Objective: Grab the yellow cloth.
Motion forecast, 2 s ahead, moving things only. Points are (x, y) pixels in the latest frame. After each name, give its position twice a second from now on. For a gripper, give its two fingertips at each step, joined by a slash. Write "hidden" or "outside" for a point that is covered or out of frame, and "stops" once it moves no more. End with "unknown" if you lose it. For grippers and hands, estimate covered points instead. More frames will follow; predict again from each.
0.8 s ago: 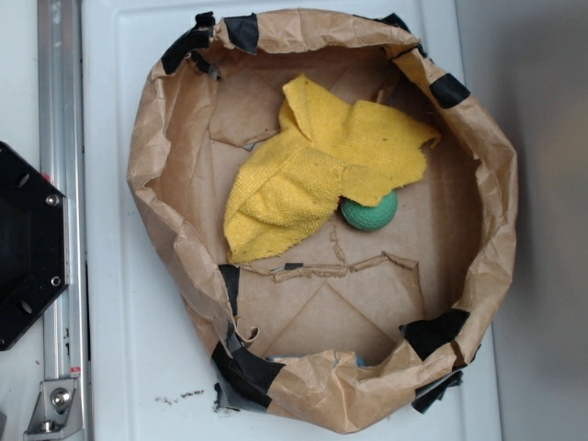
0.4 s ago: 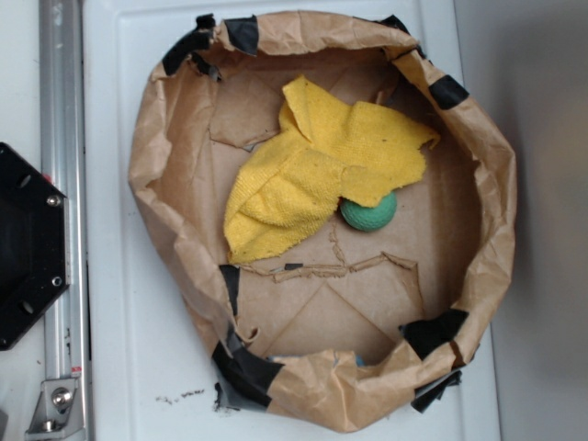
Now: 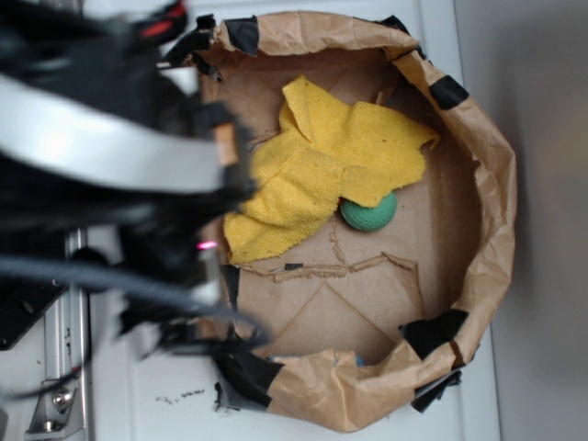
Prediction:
yellow cloth: (323, 166) (323, 166) (323, 166) (307, 161) (277, 169)
black robot gripper: (188, 96)/(210, 268) (271, 108)/(279, 233) (322, 127)/(322, 211) (309, 142)/(309, 176) (268, 138)/(268, 167)

